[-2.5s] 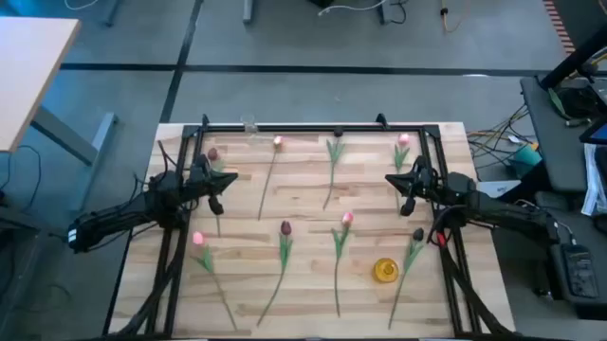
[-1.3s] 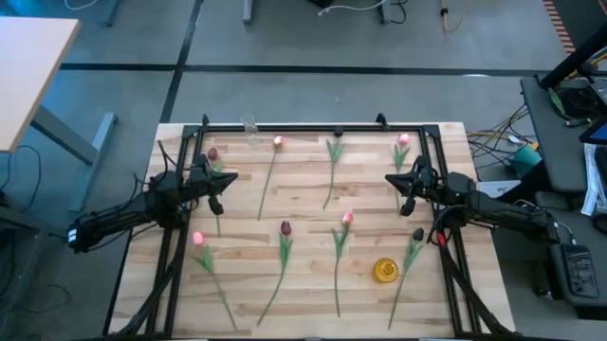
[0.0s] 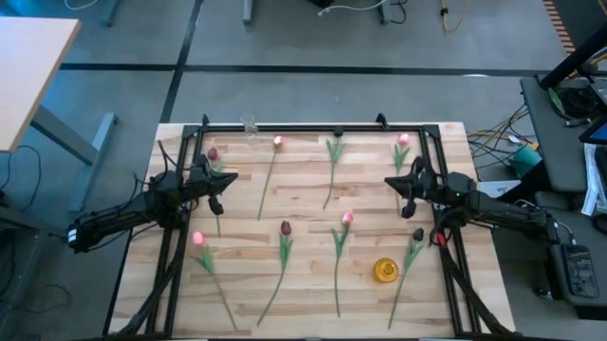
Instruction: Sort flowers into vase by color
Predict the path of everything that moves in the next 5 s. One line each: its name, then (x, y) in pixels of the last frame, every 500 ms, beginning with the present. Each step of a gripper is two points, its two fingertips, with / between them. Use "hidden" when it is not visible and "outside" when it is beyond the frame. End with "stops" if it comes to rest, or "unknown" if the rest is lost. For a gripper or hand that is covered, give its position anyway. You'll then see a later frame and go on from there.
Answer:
black tulip with leaves: (333, 164) (333, 164) (333, 164) (333, 164) (333, 164) (333, 164) (333, 164) (334, 162) (304, 124) (280, 87) (255, 74)
robot's right gripper: (382, 181)/(382, 181) (384, 175)/(384, 175) (383, 180)/(383, 180) (375, 176)/(375, 176) (356, 168)/(356, 168) (333, 152)/(340, 153) (330, 155)/(338, 155) (331, 152)/(331, 152) (298, 116)/(299, 116) (278, 82)/(278, 81) (252, 66)/(252, 66)

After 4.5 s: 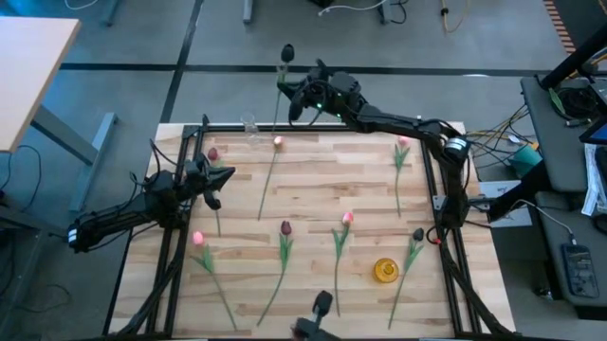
black tulip with leaves: (280, 87) (255, 74) (254, 81) (254, 92) (253, 100) (252, 107) (252, 114) (253, 116) (256, 114) stops
robot's left gripper: (235, 170)/(235, 170) (235, 170)/(235, 170) (236, 170)/(236, 170) (236, 170)/(236, 170) (236, 170)/(236, 170) (235, 169)/(235, 169) (231, 165)/(231, 165) (230, 163)/(230, 163) (237, 166)/(237, 166) (250, 177)/(250, 177) (260, 169)/(261, 169)
robot's right gripper: (278, 82)/(278, 81) (252, 66)/(252, 66) (253, 71)/(253, 71) (252, 81)/(253, 80) (248, 91)/(250, 89) (247, 104)/(251, 100) (251, 110)/(256, 103) (261, 108)/(267, 99) (280, 126)/(281, 124) (314, 140)/(314, 140) (347, 140)/(347, 140)

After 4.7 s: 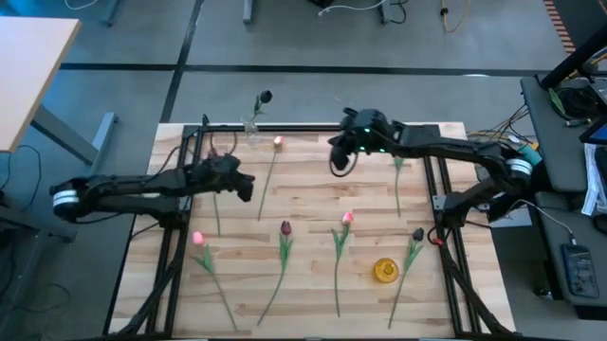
pink tulip without leaves: (269, 175) (269, 175) (270, 176) (271, 177) (272, 178) (279, 177) (290, 173) (319, 182) (375, 202) (397, 219) (401, 224)
robot's left gripper: (255, 178)/(255, 178) (269, 168)/(271, 169) (273, 163)/(278, 165) (280, 168)/(280, 168) (279, 176)/(279, 176) (282, 169)/(282, 169) (294, 173)/(294, 173) (295, 174)/(295, 176) stops
robot's right gripper: (330, 140)/(330, 140) (351, 141)/(351, 141) (353, 143)/(353, 143) (351, 148)/(351, 148) (330, 166)/(330, 166) (300, 162)/(301, 159) (295, 153)/(296, 149) (319, 151)/(319, 151) (373, 180)/(373, 180) (393, 204)/(393, 203) (397, 205)/(397, 205)

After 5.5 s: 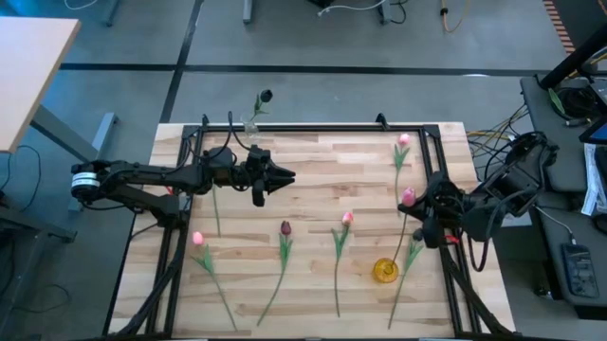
pink tulip without leaves: (402, 225) (396, 236) (392, 242) stops
robot's left gripper: (296, 176)/(295, 180) (296, 177)/(295, 182) (296, 178)/(295, 182) (296, 178)/(295, 183) (296, 179)/(295, 184) (295, 181)/(295, 184) (284, 182)/(285, 185) (255, 181)/(258, 183) (220, 180)/(225, 181) (208, 180)/(219, 182) (210, 182)/(217, 184)
robot's right gripper: (398, 207)/(398, 207) (389, 217)/(389, 217) (386, 230)/(387, 228) (388, 236)/(391, 227) (398, 227)/(401, 218) (405, 227)/(408, 220) (412, 202)/(412, 202) (413, 169)/(413, 169) (408, 168)/(408, 168) stops

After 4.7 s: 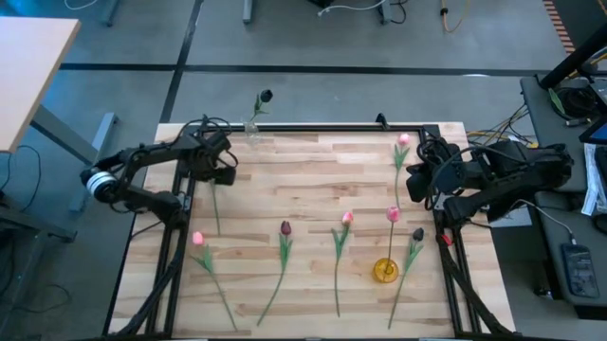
dark red tulip with leaves: (215, 188) (217, 186) (219, 177) (222, 136) (223, 102) (231, 78) (237, 82) (242, 92) (246, 102) (249, 110) (255, 112)
robot's left gripper: (207, 181)/(217, 183) (217, 181)/(220, 182) (222, 172)/(222, 172) (226, 134)/(226, 134) (224, 101)/(224, 101) (233, 73)/(233, 73) (236, 78)/(236, 78) (242, 91)/(242, 91) (244, 98)/(247, 100) (240, 104)/(246, 108) (236, 113)/(242, 118)

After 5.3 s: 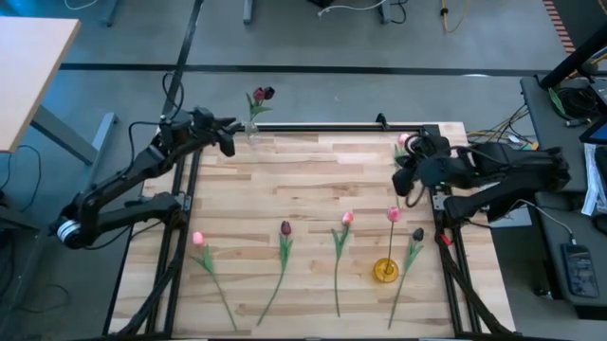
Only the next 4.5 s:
pink tulip with leaves: (399, 170) (399, 170) (399, 170) (399, 170) (399, 169) (398, 166) (396, 160) (396, 177) (401, 192) (410, 210)
robot's left gripper: (237, 121)/(242, 125) (257, 139)/(257, 139) (264, 148)/(264, 148) (265, 150)/(265, 150) (265, 151)/(265, 151) (265, 152)/(265, 152) (265, 152)/(265, 152) (265, 152)/(265, 152) (265, 151)/(265, 151) (263, 145)/(263, 145)
robot's right gripper: (396, 158)/(396, 158) (387, 148)/(387, 148) (397, 150)/(397, 150) (400, 159)/(408, 157) (396, 162)/(403, 161) (396, 160)/(397, 160) (399, 151)/(399, 151) (401, 175)/(401, 175) (397, 199)/(397, 199) (413, 220)/(413, 220)

